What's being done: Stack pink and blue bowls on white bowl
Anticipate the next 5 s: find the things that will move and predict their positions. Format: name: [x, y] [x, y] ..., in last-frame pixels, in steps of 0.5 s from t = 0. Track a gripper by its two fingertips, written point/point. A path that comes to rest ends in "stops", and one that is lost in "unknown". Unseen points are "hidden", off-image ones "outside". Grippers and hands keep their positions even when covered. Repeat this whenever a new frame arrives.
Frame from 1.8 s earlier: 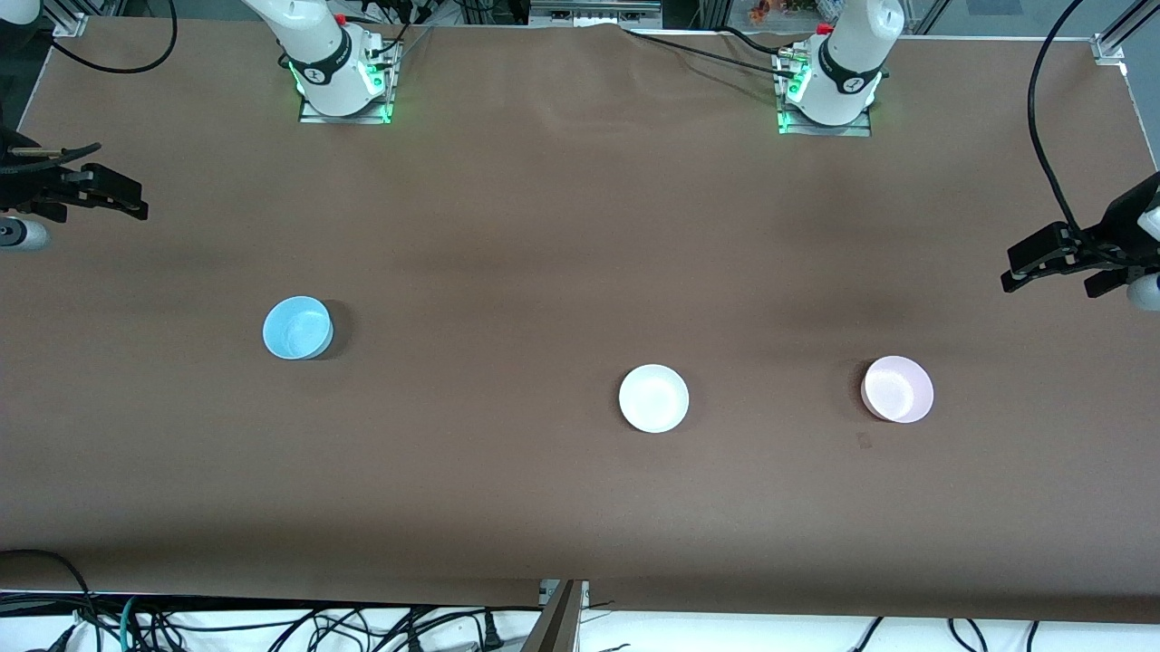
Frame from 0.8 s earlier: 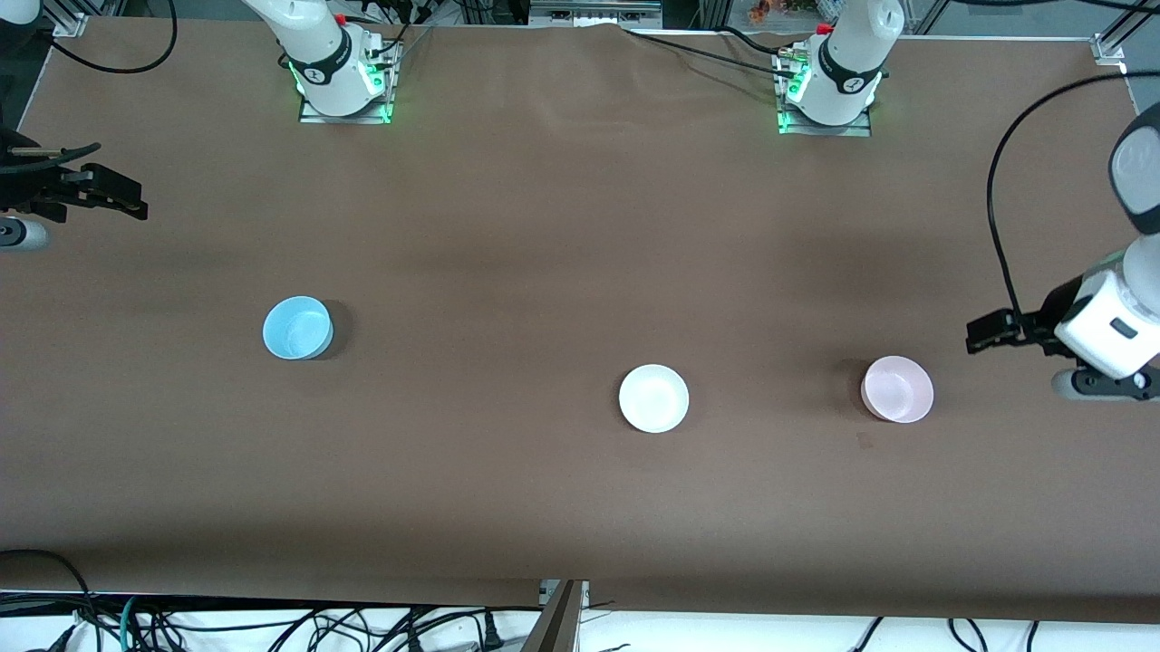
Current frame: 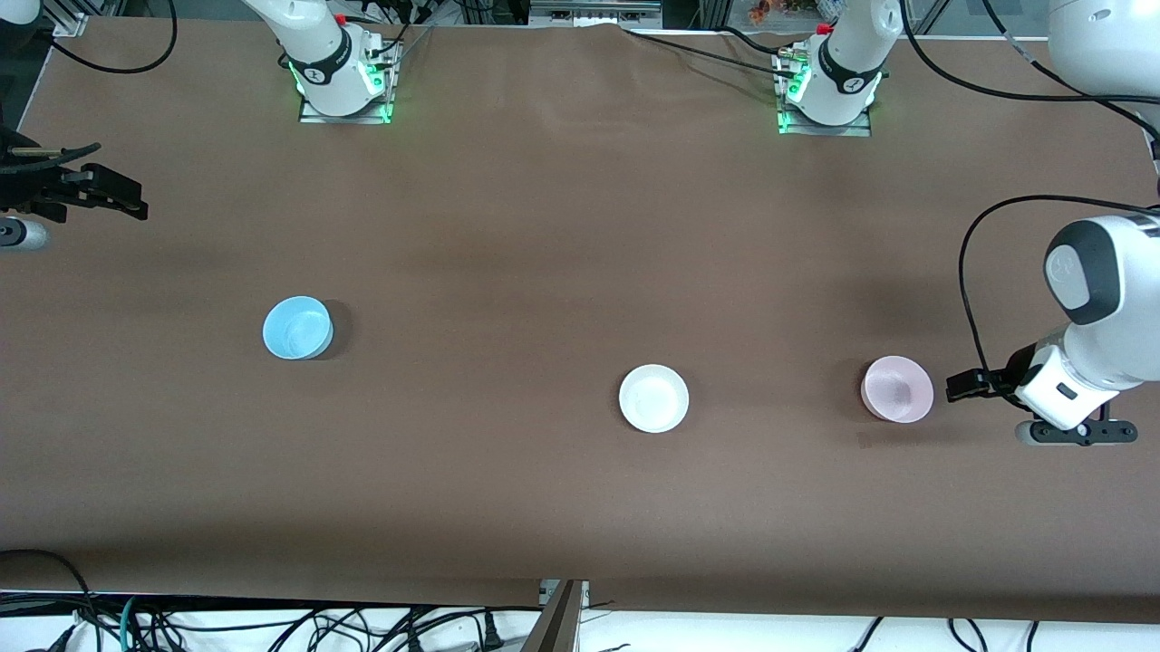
robot's left gripper: [949, 397]/[1006, 396] [927, 391]/[978, 390] [930, 387]/[976, 386] [918, 390]/[961, 389] [906, 387]/[946, 387] [910, 384]/[947, 385] [912, 382]/[945, 383] [914, 382]/[941, 383] stops
robot's right gripper: [68, 215]/[142, 213] [68, 215]/[142, 213] [68, 215]/[142, 213] [68, 215]/[142, 213] [68, 215]/[142, 213] [68, 215]/[142, 213] [68, 215]/[142, 213] [77, 218]/[150, 215] [111, 252]/[179, 248] [166, 307]/[224, 303] [198, 325]/[252, 322]

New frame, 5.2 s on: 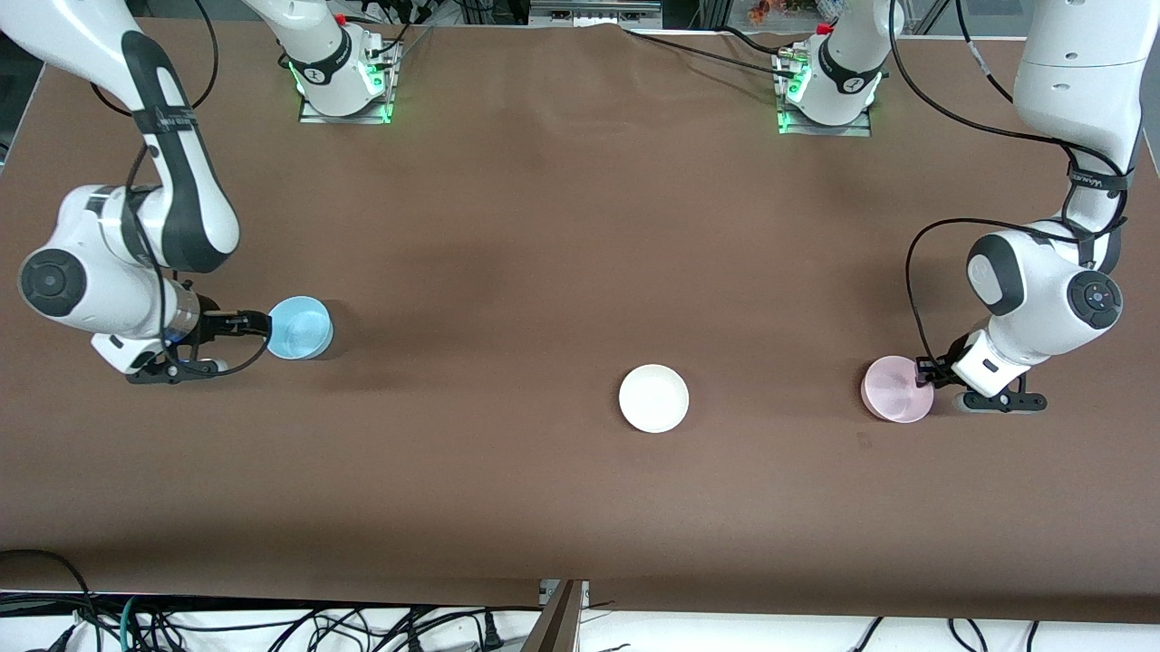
blue bowl: [297, 328] [297, 328] [297, 328] [297, 328] [296, 328] [295, 329] [297, 331] [318, 329] [363, 328] [373, 328] [383, 331]
pink bowl: [897, 389] [897, 389] [896, 386] [895, 384] [881, 394] [839, 402] [776, 399] [726, 389] [703, 383] [678, 379] [664, 380]
robot's left gripper: [917, 384]/[933, 384] [919, 384]/[930, 385] [922, 385]/[927, 385] [924, 387]/[926, 387] [913, 396]/[914, 396] [875, 403]/[876, 402] [800, 393]/[802, 393] [752, 381]/[753, 380] [729, 373]/[730, 372] [704, 365]/[705, 364] [688, 368]/[689, 367]
robot's right gripper: [214, 335]/[265, 332] [227, 335]/[276, 333] [240, 329]/[287, 328] [245, 334]/[291, 332] [261, 335]/[285, 334] [270, 335]/[277, 335] [270, 339]/[272, 339] [290, 338]/[291, 338] [337, 336]/[339, 336] [346, 340]/[347, 339] [353, 342]/[354, 341]

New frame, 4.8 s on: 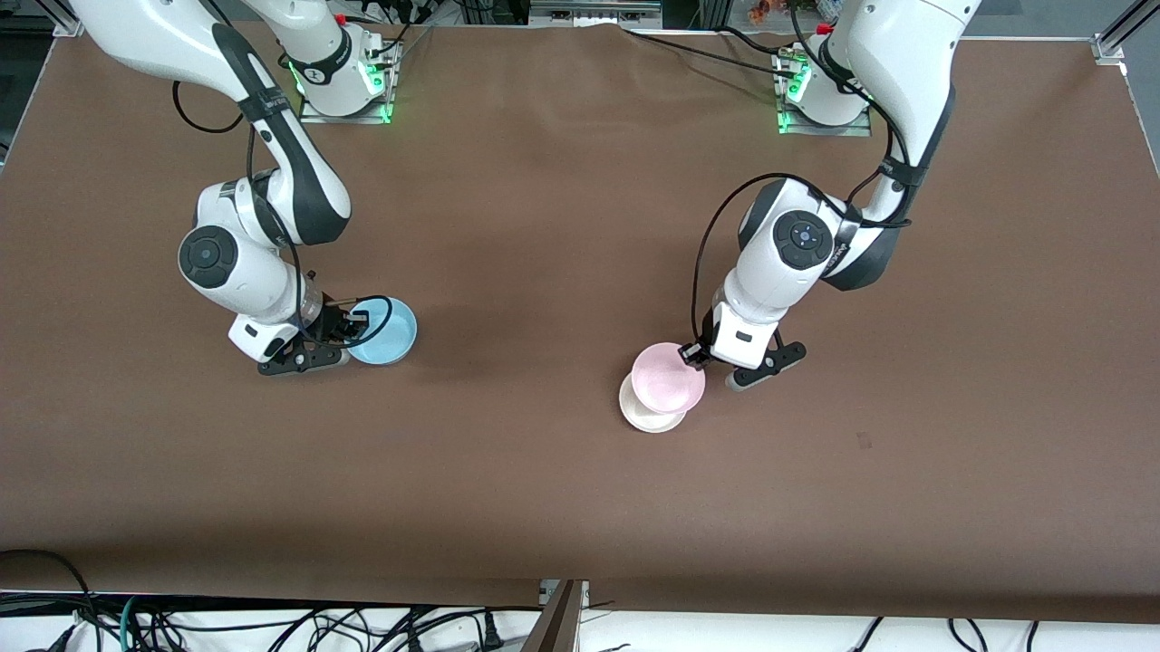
blue bowl: [381, 330] [387, 332] [405, 335] [437, 337] [467, 338] [492, 340] [517, 342] [538, 345] [568, 351] [605, 367] [629, 380]
pink bowl: [667, 379] [659, 384] [656, 390] stops
robot's left gripper: [694, 366]/[695, 365] [682, 369]/[683, 369] [682, 378]/[683, 377] [682, 380]/[683, 380] [681, 383]/[683, 382] [680, 385]/[681, 385] [678, 386]/[680, 385] [676, 395]/[686, 390] [687, 400]/[697, 395] [725, 414]/[736, 407] [797, 414]/[810, 406]
robot's right gripper: [352, 341]/[354, 341] [361, 342]/[362, 341] [371, 346]/[373, 346] [402, 348]/[404, 347] [441, 345]/[443, 345] [459, 345]/[461, 345] [491, 346]/[492, 346] [503, 349]/[505, 349] [546, 348]/[548, 349] [582, 368]/[584, 368] [604, 393]/[606, 393]

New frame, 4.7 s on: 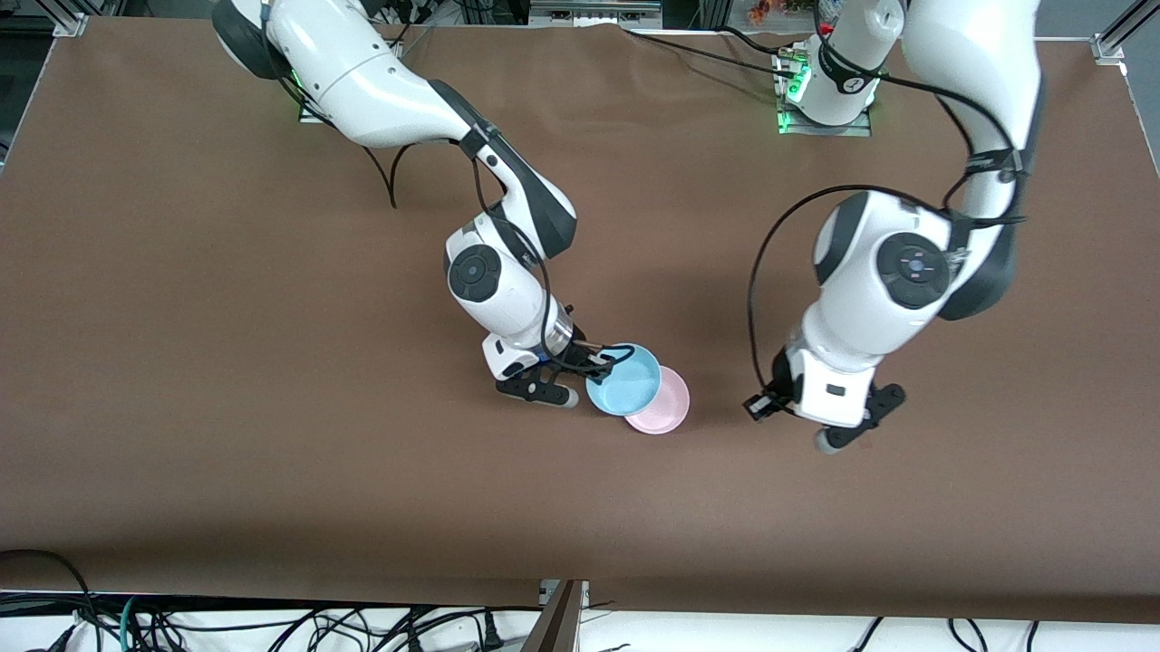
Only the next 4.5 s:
blue bowl: [622, 379] [637, 381] [652, 384] [656, 392] stops
robot's left gripper: [753, 416]/[764, 409] [843, 408]/[856, 400] [932, 388]/[947, 382] [954, 379]/[969, 373] [971, 358]/[992, 352] [972, 343]/[995, 338] [961, 321]/[987, 316] [961, 271]/[997, 266] [954, 260]/[1024, 252] [974, 246]/[1046, 237]
robot's right gripper: [597, 380]/[599, 380] [612, 396]/[614, 396] [630, 385]/[632, 385] [625, 389]/[634, 390] [596, 384]/[638, 390] [481, 376]/[536, 371] [344, 340]/[404, 330] [206, 283]/[277, 278] [112, 223]/[187, 226] [86, 189]/[165, 191]

